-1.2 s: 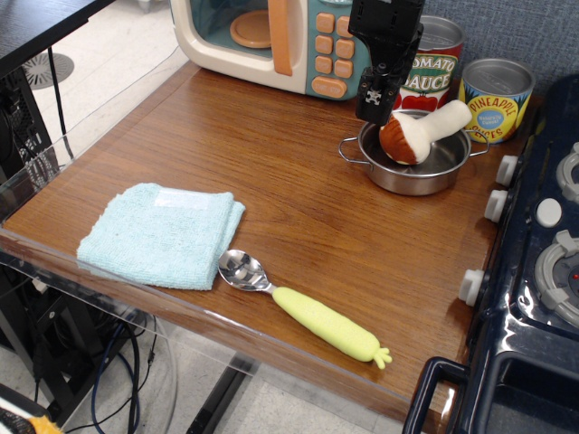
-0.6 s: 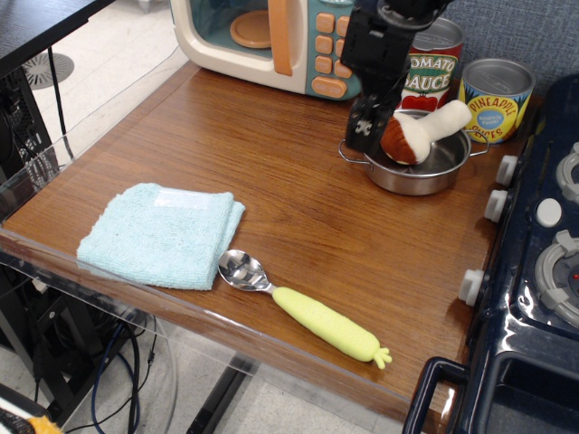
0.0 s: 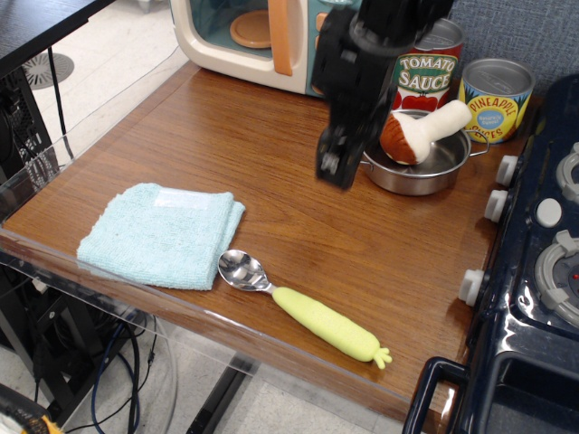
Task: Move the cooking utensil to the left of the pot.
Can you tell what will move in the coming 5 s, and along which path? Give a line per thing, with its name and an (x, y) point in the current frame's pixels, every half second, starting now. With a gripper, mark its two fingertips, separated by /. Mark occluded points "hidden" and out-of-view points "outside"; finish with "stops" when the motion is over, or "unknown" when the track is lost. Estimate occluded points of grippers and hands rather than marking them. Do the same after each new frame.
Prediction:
spoon with light green handle: (305, 309) (305, 309) (305, 309) (300, 292) (292, 263) (284, 235) (259, 160) (249, 113) (259, 107) (274, 118) (281, 122)
black robot gripper: (334, 185)/(346, 169) (304, 265)/(319, 244) (281, 314)/(299, 289) (273, 305)/(289, 279) (265, 277)/(278, 254) (257, 250)/(267, 228) (242, 176)/(249, 158) (239, 130)/(245, 113) (251, 123)/(256, 107) (266, 134)/(271, 117) (270, 144)/(278, 119)

